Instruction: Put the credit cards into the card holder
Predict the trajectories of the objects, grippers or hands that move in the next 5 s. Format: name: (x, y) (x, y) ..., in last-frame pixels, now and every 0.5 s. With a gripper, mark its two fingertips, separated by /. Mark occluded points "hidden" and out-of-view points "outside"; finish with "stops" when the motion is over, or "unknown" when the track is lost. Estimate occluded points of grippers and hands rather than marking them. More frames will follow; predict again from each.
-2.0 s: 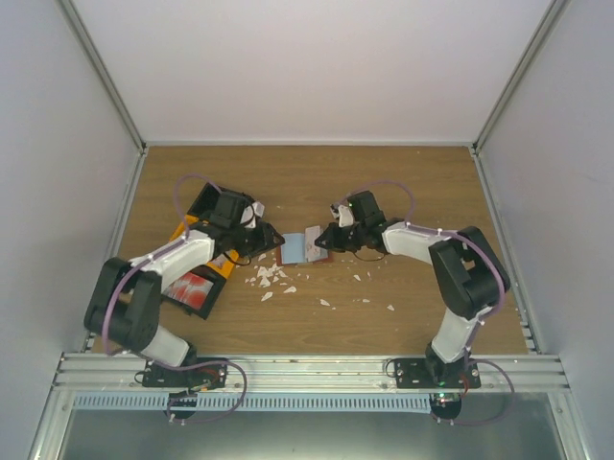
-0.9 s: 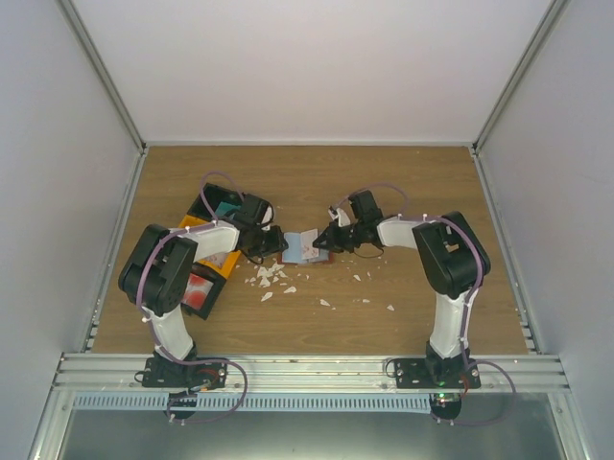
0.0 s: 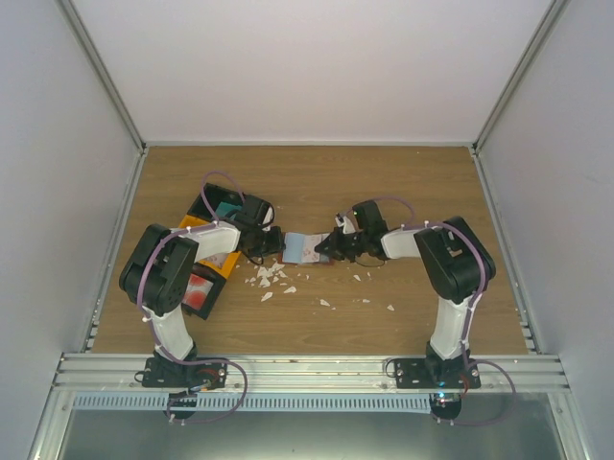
brown card holder with clear sleeves: (307, 249) (307, 250) (307, 250) (310, 250) (317, 251) stops
robot's left gripper: (279, 249)/(285, 247) (280, 249)/(284, 247) (281, 249)/(284, 248) (281, 249)/(284, 248) (286, 254)/(290, 253) (289, 253)/(293, 252) (291, 256)/(294, 255) (292, 253)/(299, 251) (296, 253)/(303, 251) (298, 256)/(304, 254) (303, 257)/(309, 255)
robot's right gripper: (316, 250)/(316, 250) (309, 250)/(310, 251) (304, 250)/(305, 251) (301, 249)/(306, 252) (307, 247)/(319, 251) (310, 251)/(323, 252) (312, 251)/(323, 250) (320, 253)/(325, 252) stops

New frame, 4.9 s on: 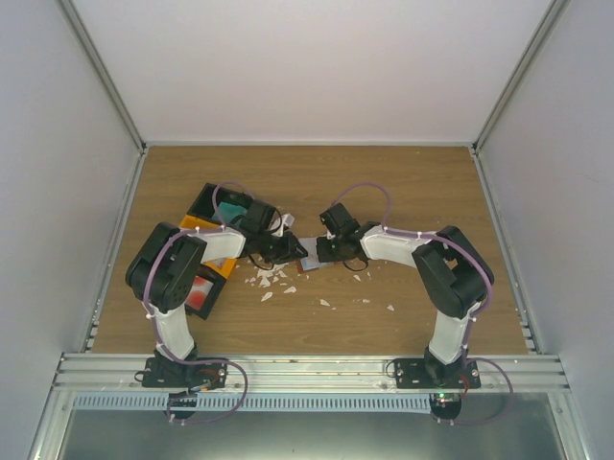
white patterned card: (313, 251) (314, 248) (312, 252) (324, 254) (331, 255) (332, 255) (332, 255) hidden hidden (332, 255) (332, 255)
robot's left gripper: (302, 257)/(307, 255) (311, 253)/(314, 251) (309, 254)/(309, 254) (314, 256)/(324, 252) (324, 260)/(336, 256) (307, 234)/(324, 234) (223, 232)/(234, 229) (207, 250)/(220, 244) (208, 251)/(224, 246) (211, 252)/(223, 248) (215, 249)/(225, 245)
robot's right gripper: (323, 253)/(324, 253) (322, 253)/(326, 252) (331, 236)/(338, 236) (337, 243)/(345, 243) (343, 234)/(351, 234) (340, 235)/(348, 236) (318, 244)/(324, 243) (266, 258)/(273, 255) (247, 259)/(254, 256) (237, 255)/(246, 250) (236, 254)/(245, 249)

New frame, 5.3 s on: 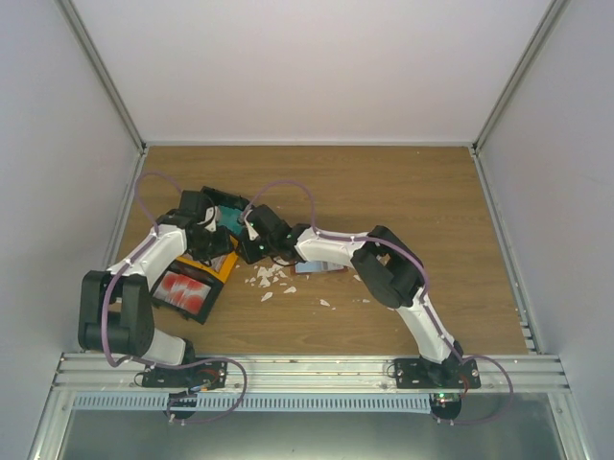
white patterned card: (217, 256) (217, 256) (217, 256) hidden hidden (218, 258) (218, 258) (219, 258) (220, 257) (267, 240) (296, 241)
robot's left gripper: (223, 252)/(233, 248) (226, 255)/(238, 250) (219, 253)/(236, 249) (226, 259)/(244, 258) (228, 257)/(242, 256) (228, 257)/(239, 257) (230, 256)/(236, 255) (228, 251)/(230, 251) (218, 234)/(218, 234) (258, 220)/(259, 220) (294, 237)/(294, 237)
robot's right gripper: (238, 252)/(246, 248) (254, 258)/(262, 255) (256, 259)/(264, 256) (258, 261)/(266, 258) (258, 261)/(266, 258) (258, 261)/(266, 258) (258, 261)/(266, 258) (259, 261)/(266, 258) (263, 244)/(272, 241) (312, 236)/(322, 234) (332, 252)/(339, 251)

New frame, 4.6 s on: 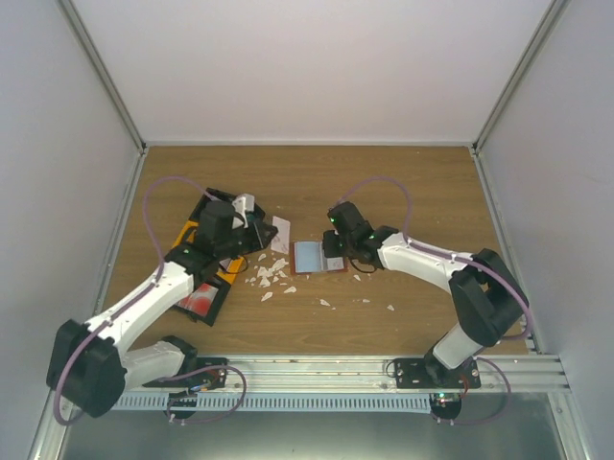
white patterned card: (280, 235) (301, 243) (306, 253) (312, 251) (316, 254) (317, 255) (322, 255) (324, 256) stops
robot's left gripper: (275, 230)/(276, 230) (297, 239)/(297, 239) (303, 249)/(304, 249) (311, 246)/(311, 245) (311, 250)/(312, 250) (313, 251)/(313, 251) (315, 252)/(316, 252) (320, 253)/(322, 252) (321, 254)/(326, 252) (313, 257)/(328, 252) (310, 257)/(318, 254)
robot's right gripper: (326, 242)/(334, 241) (334, 252)/(341, 251) (340, 254)/(348, 253) (340, 255)/(348, 254) (339, 254)/(347, 254) stops

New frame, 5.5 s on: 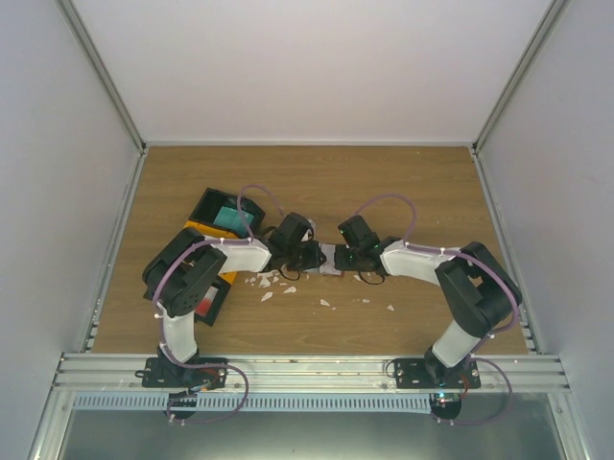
red and white card: (202, 299) (202, 299) (202, 299) (202, 299) (203, 297) (209, 286) (217, 275) (218, 274) (220, 273) (224, 272) (227, 270)
black and yellow card bins: (210, 256) (210, 256) (210, 256) (210, 256) (211, 255) (215, 245) (221, 235) stops
robot's left gripper: (321, 261)/(326, 259) (308, 250)/(327, 250) (222, 246)/(249, 238) (200, 263)/(219, 254) (196, 275)/(221, 260) (209, 258)/(233, 248) (204, 255)/(219, 249) (208, 268)/(226, 261) (212, 269)/(228, 263) (225, 264)/(237, 258) (235, 263)/(247, 257)
robot's right gripper: (338, 259)/(346, 259) (342, 243)/(356, 244) (327, 240)/(343, 240) (327, 243)/(342, 245) (328, 243)/(343, 245) (328, 245)/(344, 247) (326, 244)/(342, 245) (313, 252)/(328, 251) stops

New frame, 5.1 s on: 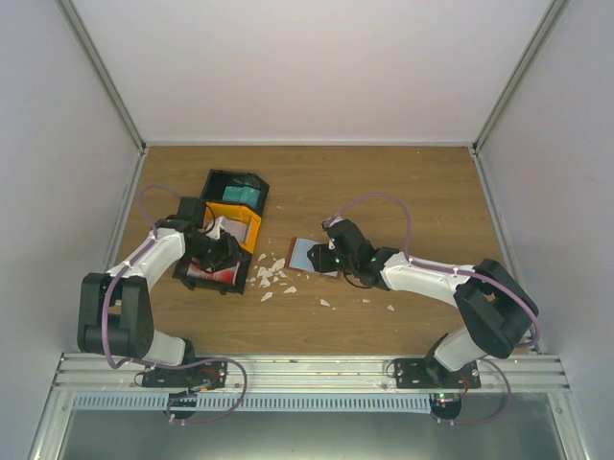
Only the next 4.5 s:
red and white card: (227, 270) (227, 270) (227, 270) (232, 270) (232, 270) (232, 270) (233, 270) (235, 270) (242, 260) (266, 222)
robot's left gripper: (236, 263)/(247, 257) (239, 262)/(251, 255) (232, 260)/(247, 255) (240, 271)/(254, 270) (241, 270)/(253, 269) (242, 266)/(250, 265) (242, 266)/(246, 265) (237, 262)/(238, 262) (226, 246)/(227, 246) (269, 221)/(269, 221)
robot's right gripper: (309, 254)/(324, 252) (309, 255)/(325, 253) (310, 256)/(325, 254) (310, 256)/(326, 254) (311, 257)/(326, 255) (311, 258)/(326, 256) (312, 260)/(327, 259) (312, 260)/(327, 259) (312, 251)/(328, 249) (301, 234)/(319, 226)

